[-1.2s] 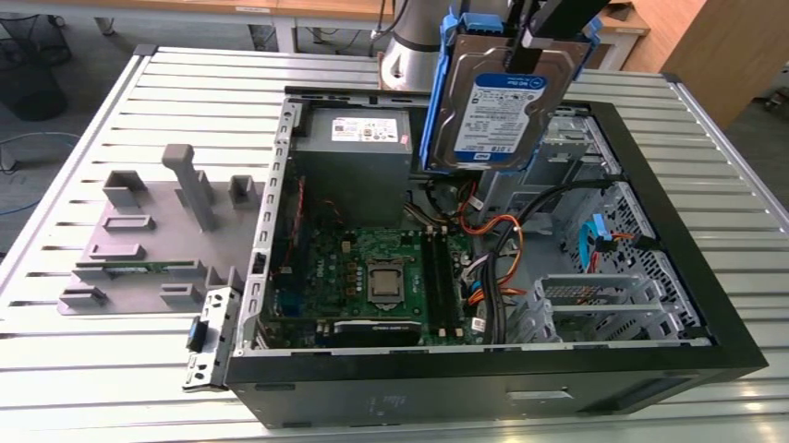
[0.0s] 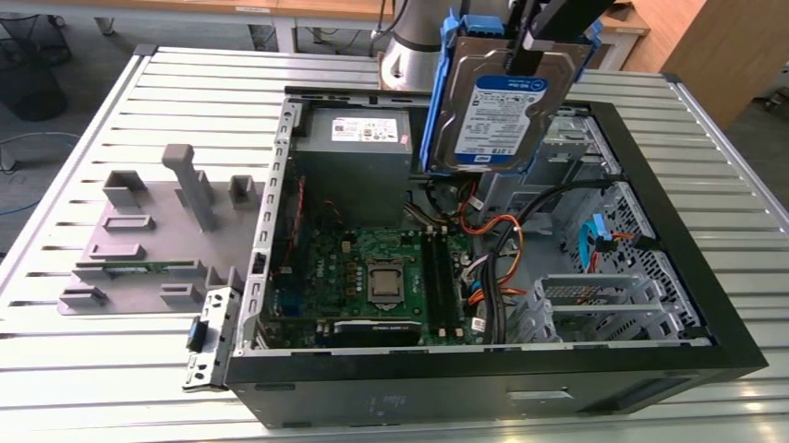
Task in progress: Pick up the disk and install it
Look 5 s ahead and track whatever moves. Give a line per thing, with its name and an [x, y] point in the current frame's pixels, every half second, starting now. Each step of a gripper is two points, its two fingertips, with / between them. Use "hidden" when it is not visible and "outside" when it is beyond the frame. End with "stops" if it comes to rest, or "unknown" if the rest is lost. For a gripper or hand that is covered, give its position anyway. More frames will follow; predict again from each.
hard disk in blue caddy: [502, 98] [503, 99] [503, 101] [503, 102] [504, 103] [504, 105] [504, 106] [506, 108] [507, 109] [507, 110] [509, 115]
gripper: [512, 50]/[518, 70] [512, 52]/[519, 72] [512, 53]/[519, 73] [513, 54]/[520, 74] [513, 55]/[520, 75] [514, 56]/[521, 76] [515, 58]/[522, 78] [516, 60]/[523, 81] stops

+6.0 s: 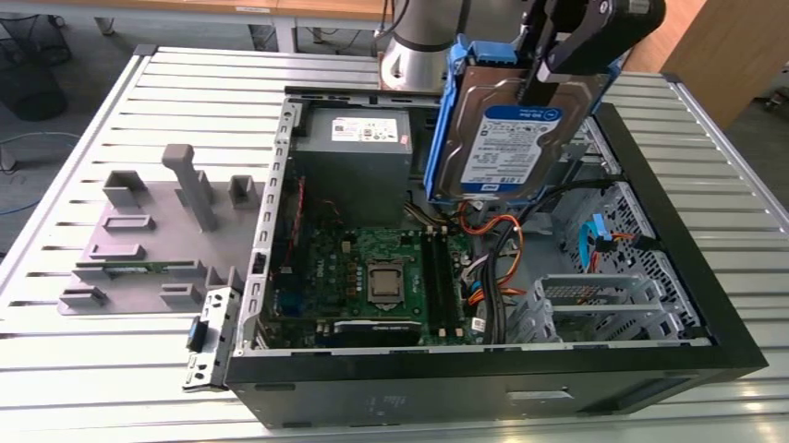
hard disk in blue caddy: [513, 127] [514, 130] [515, 133] [516, 135] [517, 137] [517, 139] [518, 140] [519, 142] [519, 143] stops
gripper: [523, 77]/[531, 100] [525, 82]/[533, 105] [526, 85]/[534, 109] [527, 87]/[535, 111] [527, 87]/[535, 111] [527, 88]/[536, 112] [528, 90]/[537, 114] [529, 92]/[537, 116] [529, 93]/[538, 117] [530, 95]/[539, 120] [532, 98]/[540, 124]

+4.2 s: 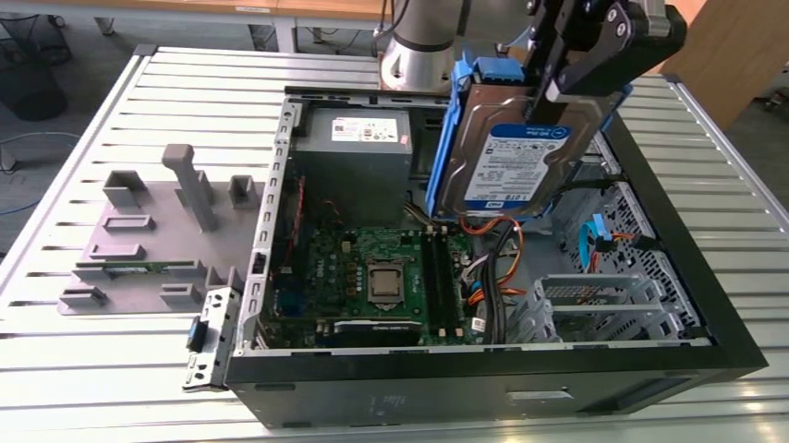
hard disk in blue caddy: [519, 144] [521, 147] [522, 149] [523, 153] [524, 155] [524, 158] [525, 161] [526, 164] [526, 166] stops
gripper: [530, 93]/[538, 118] [531, 96]/[540, 121] [532, 100]/[541, 125] [534, 102]/[542, 128] [534, 102]/[542, 128] [534, 103]/[543, 129] [535, 106]/[544, 133] [537, 113]/[547, 140] [539, 118]/[548, 145] stops

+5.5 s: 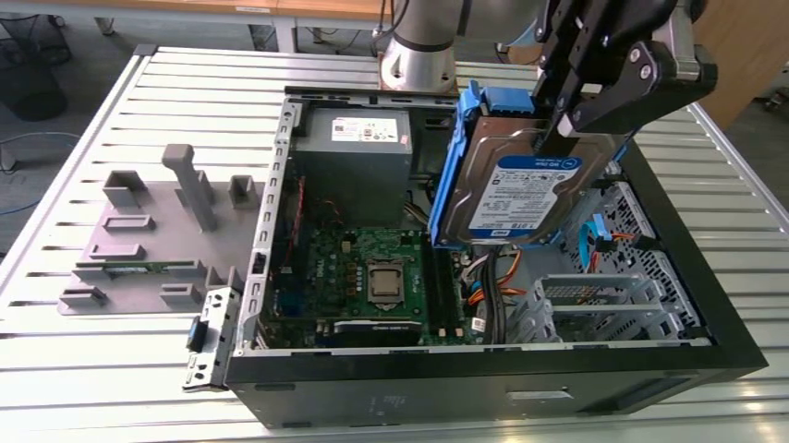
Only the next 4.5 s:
hard disk in blue caddy: [526, 172] [527, 175] [529, 181] [531, 189] [535, 195] [540, 196] [553, 196] [568, 196] [584, 196] [600, 197]
gripper: [539, 122]/[548, 149] [539, 124]/[549, 152] [540, 131]/[550, 159] [543, 140]/[553, 170] [544, 146]/[554, 176] [551, 147]/[562, 177] [568, 148]/[579, 177] [586, 148]/[598, 178] [604, 149]/[617, 178] [622, 149]/[636, 178]

